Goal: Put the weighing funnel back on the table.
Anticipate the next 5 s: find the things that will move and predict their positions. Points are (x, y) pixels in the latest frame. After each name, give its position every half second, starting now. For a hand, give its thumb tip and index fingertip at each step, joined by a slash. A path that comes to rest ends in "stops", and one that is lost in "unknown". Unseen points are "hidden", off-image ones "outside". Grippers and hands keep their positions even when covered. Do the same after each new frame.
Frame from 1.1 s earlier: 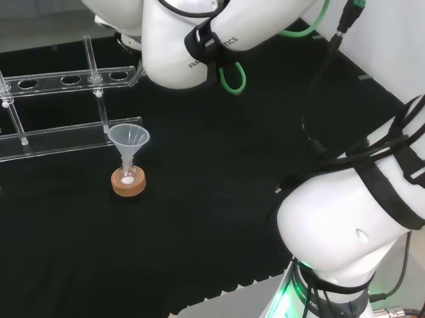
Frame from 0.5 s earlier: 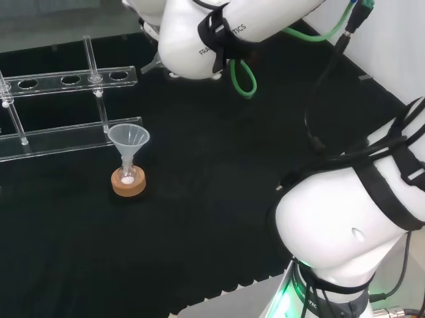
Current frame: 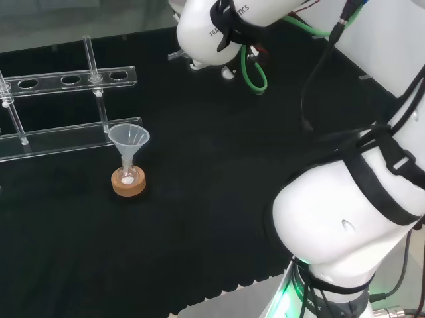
glass weighing funnel: (183, 54) (199, 58) (209, 68) (216, 83) (222, 100) (227, 115) (223, 121) (221, 125) (221, 128) (220, 133) (223, 130)
white robot hand: (193, 66)/(205, 57) (204, 69)/(216, 60) (209, 79)/(220, 70) (214, 92)/(226, 84) (219, 108)/(231, 102) (222, 121)/(234, 116) (219, 126)/(231, 121) (216, 129)/(228, 125) (214, 130)/(227, 127) (211, 131)/(225, 129) (209, 120)/(223, 120)

